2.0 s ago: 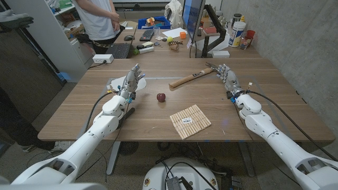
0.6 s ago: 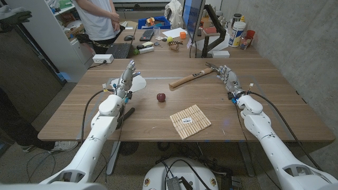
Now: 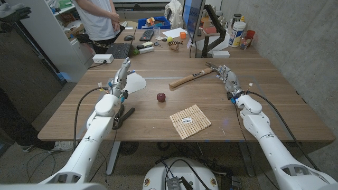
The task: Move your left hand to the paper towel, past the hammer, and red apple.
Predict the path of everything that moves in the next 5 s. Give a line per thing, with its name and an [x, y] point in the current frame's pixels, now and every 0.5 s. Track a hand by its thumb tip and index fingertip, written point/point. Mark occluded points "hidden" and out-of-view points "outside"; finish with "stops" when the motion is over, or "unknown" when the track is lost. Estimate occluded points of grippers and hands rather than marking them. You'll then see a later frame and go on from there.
left robot hand: [134, 71]/[129, 58] [128, 62]/[125, 54] [125, 58]/[121, 52] [123, 56]/[120, 49] [122, 54]/[118, 47] [121, 53]/[117, 45] [121, 53]/[118, 44] [121, 52]/[118, 43] [120, 53]/[118, 43] [119, 55]/[118, 45] [119, 57]/[117, 47]
gloved human hand: [23, 6]/[31, 9] [21, 3]/[30, 6] [20, 1]/[29, 4] [18, 1]/[27, 2] [16, 1]/[26, 1] [15, 2]/[24, 0] [13, 2]/[23, 0] [12, 2]/[21, 0] [12, 3]/[22, 0] [15, 4]/[25, 0] [19, 6]/[30, 1]

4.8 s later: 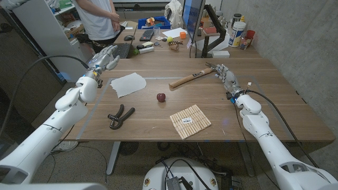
left robot hand: [119, 56]/[117, 46] [119, 58]/[117, 48] [119, 60]/[117, 51] [120, 61]/[118, 53] [122, 63]/[119, 55] [123, 65]/[121, 57] [124, 67]/[122, 59] [125, 68]/[123, 60] [125, 69]/[123, 62] [125, 71]/[123, 64] [125, 73]/[123, 65]
gloved human hand: [18, 5]/[29, 0] [21, 7]/[32, 2] [24, 8]/[35, 3] [27, 9]/[38, 4] [28, 11]/[40, 6] [29, 12]/[41, 8] [30, 14]/[42, 10] [32, 16]/[43, 11] [34, 17]/[45, 13] [35, 19]/[46, 15] [36, 20]/[47, 17]

